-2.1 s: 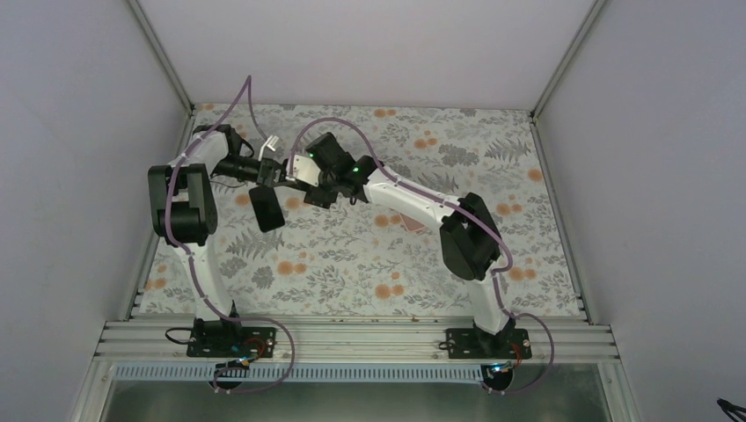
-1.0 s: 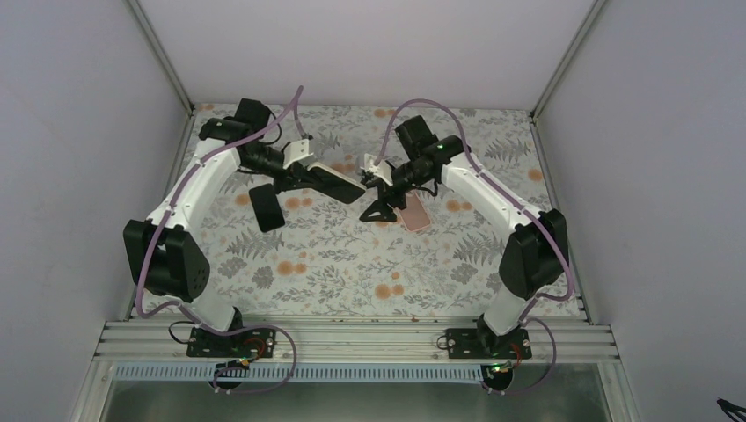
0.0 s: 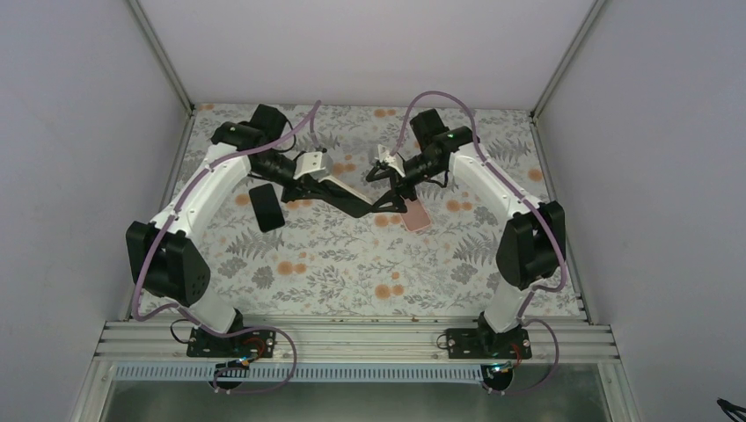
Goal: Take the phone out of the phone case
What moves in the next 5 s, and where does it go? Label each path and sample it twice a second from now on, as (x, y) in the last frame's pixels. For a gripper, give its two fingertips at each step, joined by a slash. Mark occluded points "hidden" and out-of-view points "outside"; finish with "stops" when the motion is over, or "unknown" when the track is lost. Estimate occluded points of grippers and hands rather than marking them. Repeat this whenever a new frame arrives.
blue phone with black screen: (345, 197) (346, 192) (349, 180) (356, 201) (359, 236) (362, 229) (364, 225) (364, 225) (364, 223) (363, 220) (360, 215)
beige phone case: (345, 196) (346, 191) (349, 179) (356, 200) (359, 235) (362, 228) (364, 224) (364, 224) (364, 222) (363, 219) (360, 214)
robot's left gripper: (332, 193)/(331, 196) (332, 191)/(332, 195) (336, 178)/(336, 182) (340, 174)/(340, 178) (347, 230)/(346, 233) (349, 221)/(348, 225) (351, 218)/(349, 221) (350, 217)/(348, 221) (351, 216)/(349, 220) (350, 214)/(349, 217) (348, 209)/(347, 213)
robot's right gripper: (372, 210)/(369, 180) (375, 208)/(372, 178) (375, 185)/(378, 159) (379, 173)/(385, 145) (402, 143)/(414, 112) (407, 228)/(406, 192) (394, 240)/(394, 209) (395, 242)/(395, 212) (392, 244)/(391, 213) (390, 236)/(390, 206) (388, 225)/(392, 199)

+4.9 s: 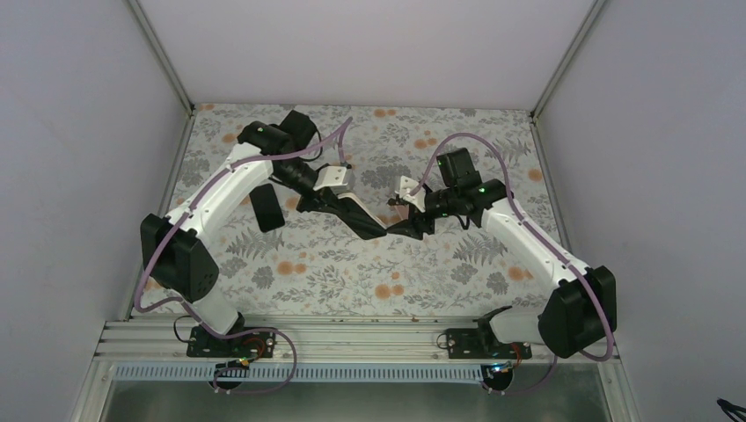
blue phone with black screen: (360, 217) (358, 211) (357, 214) (360, 203) (355, 199) (368, 169) (375, 133) (377, 115) stops
beige phone case: (360, 216) (358, 210) (357, 213) (360, 202) (355, 198) (368, 169) (375, 133) (377, 115) stops
robot's left gripper: (349, 211)/(348, 214) (347, 206)/(346, 210) (347, 209)/(346, 212) (349, 199)/(348, 202) (353, 157)/(352, 187) (331, 111)/(346, 152) (361, 125)/(382, 159) (364, 121)/(389, 150) (363, 122)/(390, 149) (365, 111)/(394, 137) (366, 116)/(394, 141)
robot's right gripper: (389, 229)/(391, 202) (385, 221)/(390, 195) (376, 222)/(382, 196) (369, 210)/(372, 193) (361, 196)/(361, 194) (386, 182)/(387, 181) (388, 129)/(389, 128) stops

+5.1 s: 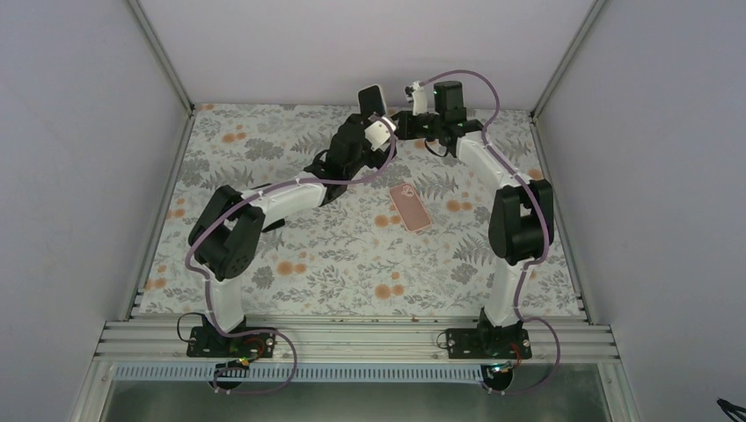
blue phone with black screen: (375, 111) (378, 112) (378, 112) (378, 111) (382, 105) (386, 101) (387, 100) (388, 100) (390, 98) (392, 101) (387, 106)
beige phone case: (375, 111) (378, 112) (378, 112) (378, 111) (383, 105) (387, 101) (389, 100) (391, 100) (394, 100) (396, 104) (397, 116)
robot's left gripper: (366, 115)/(393, 140) (367, 112)/(395, 138) (365, 115)/(392, 140) (367, 116)/(393, 140) (368, 115)/(388, 133) (370, 115)/(386, 132) (372, 115)/(383, 129) (370, 115)/(378, 125) (365, 108)/(372, 117) (370, 113)/(372, 115) (364, 118)/(366, 119)

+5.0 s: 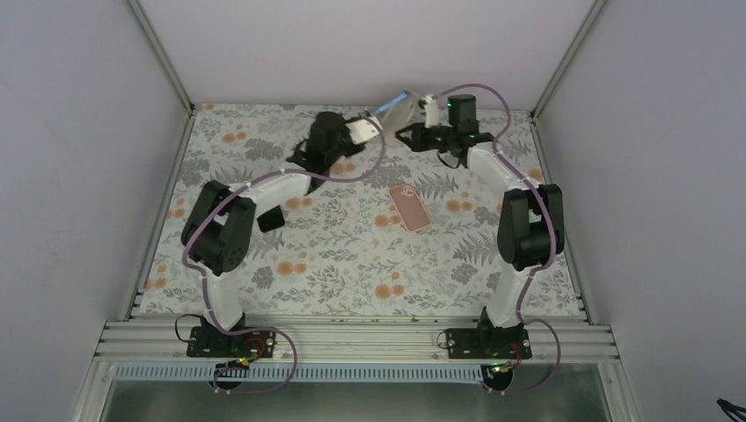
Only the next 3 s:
blue phone with black screen: (387, 106) (315, 70) (326, 169) (331, 201) (338, 211) (342, 217) (343, 218)
beige phone case: (397, 117) (425, 146) (436, 183) (445, 215) (457, 219) stops
robot's left gripper: (359, 115)/(360, 117) (297, 85)/(299, 87) (308, 176)/(309, 178) (317, 206)/(317, 209) (328, 202)/(323, 231) (363, 217)/(356, 253) (291, 132)/(309, 167)
robot's right gripper: (400, 134)/(401, 134) (431, 162)/(432, 162) (445, 198)/(445, 198) (456, 229)/(456, 229) (464, 230)/(477, 231) (483, 199)/(511, 190) (483, 187)/(518, 170)

